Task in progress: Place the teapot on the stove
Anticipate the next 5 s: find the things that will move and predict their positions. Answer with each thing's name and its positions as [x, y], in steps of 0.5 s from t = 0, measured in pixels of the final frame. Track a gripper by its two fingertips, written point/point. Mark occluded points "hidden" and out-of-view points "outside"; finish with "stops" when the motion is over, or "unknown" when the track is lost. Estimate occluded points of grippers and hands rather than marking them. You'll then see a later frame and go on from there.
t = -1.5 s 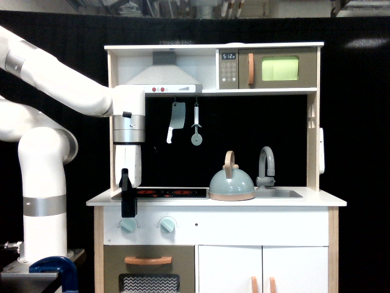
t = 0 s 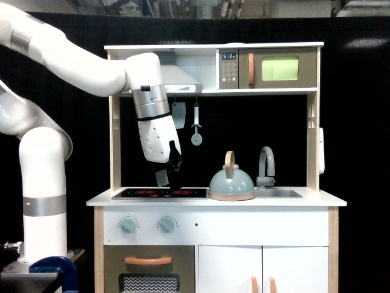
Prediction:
blue-gray teapot: [232, 180] [232, 180] [232, 180] [232, 180] [232, 180] [232, 180] [232, 180] [232, 180] [227, 179] [219, 172] [191, 166]
gripper: [162, 180]/[180, 184] [183, 163]/[210, 168] [203, 160]/[235, 166] [205, 162]/[238, 168] [205, 163]/[237, 168] [209, 164]/[241, 170] [213, 162]/[244, 168] [225, 167]/[231, 168] [226, 169]/[226, 169] [219, 161]/[219, 161] [193, 155]/[193, 155]

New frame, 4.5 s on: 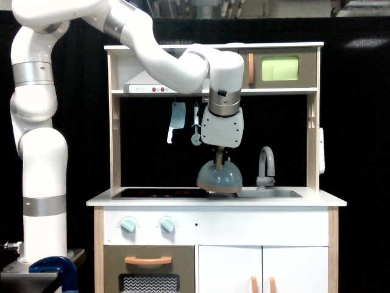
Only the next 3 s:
blue-gray teapot: [219, 172] [191, 166] [163, 169] [150, 172] [145, 175] stops
gripper: [219, 161]/[219, 161] [193, 155]/[193, 155] [164, 159]/[164, 159] [150, 162]/[150, 162] [134, 160]/[155, 163] [129, 158]/[156, 162] [130, 136]/[159, 141]

